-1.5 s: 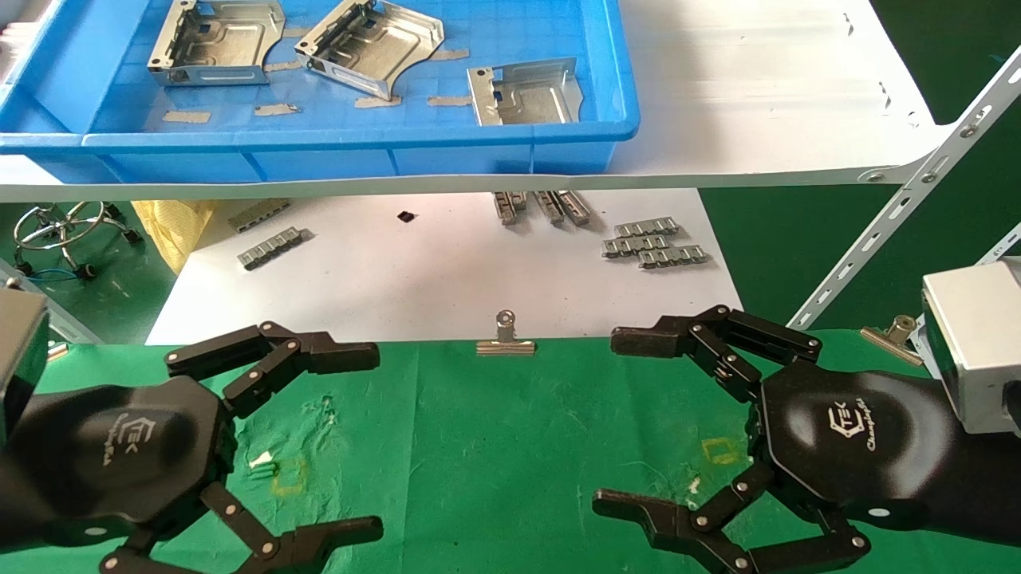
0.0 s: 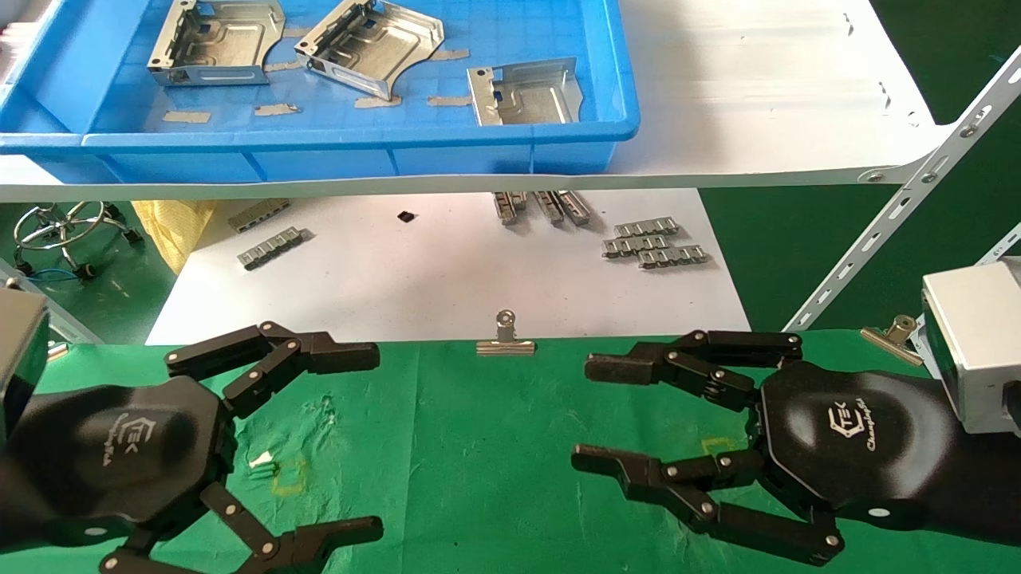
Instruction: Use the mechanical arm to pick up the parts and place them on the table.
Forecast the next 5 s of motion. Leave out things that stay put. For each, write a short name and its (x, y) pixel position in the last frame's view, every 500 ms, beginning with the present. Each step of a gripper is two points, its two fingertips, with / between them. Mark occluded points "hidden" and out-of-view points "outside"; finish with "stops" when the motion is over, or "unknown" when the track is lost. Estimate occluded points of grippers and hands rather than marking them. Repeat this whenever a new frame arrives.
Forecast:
metal bracket: (372, 45) (372, 45) (372, 45) (372, 45) (372, 45) (375, 45) (384, 54) (400, 88) (416, 121) (358, 294) (300, 466)
robot's left gripper: (377, 507)/(373, 364) (377, 441)/(368, 306) (399, 69)/outside (396, 0)/outside (381, 25)/outside (366, 33)/(328, 8) (352, 4)/outside outside (355, 36)/(350, 23) (304, 279)/(302, 264) (284, 423)/(285, 411)
robot's right gripper: (585, 466)/(591, 366) (576, 431)/(579, 394) (576, 416)/(577, 408) (576, 416)/(577, 408) (576, 416)/(577, 408) (576, 427)/(578, 397) (582, 459)/(588, 371) (597, 492)/(603, 349) (604, 504)/(610, 342) stops

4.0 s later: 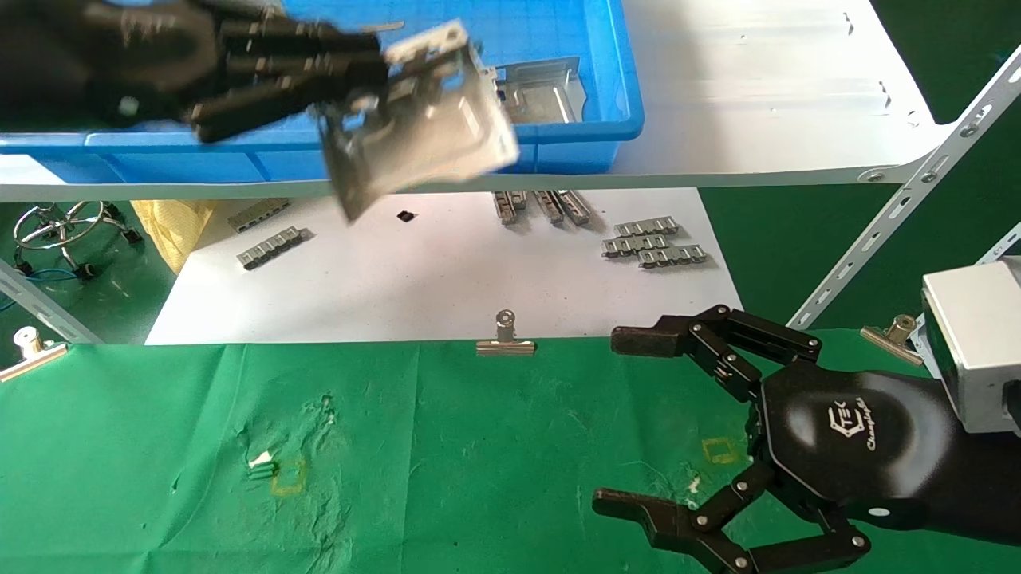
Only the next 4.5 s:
metal bracket: (416, 121) (358, 294) (300, 466) (291, 487) (301, 466) stops
robot's left gripper: (355, 36)/(350, 23) (304, 279)/(302, 264) (284, 423)/(285, 411) (286, 435)/(287, 423) (290, 414)/(290, 394) (295, 405)/(288, 361) (308, 416)/(297, 347) (340, 417)/(327, 335) (362, 424)/(349, 331) (373, 459)/(365, 342)

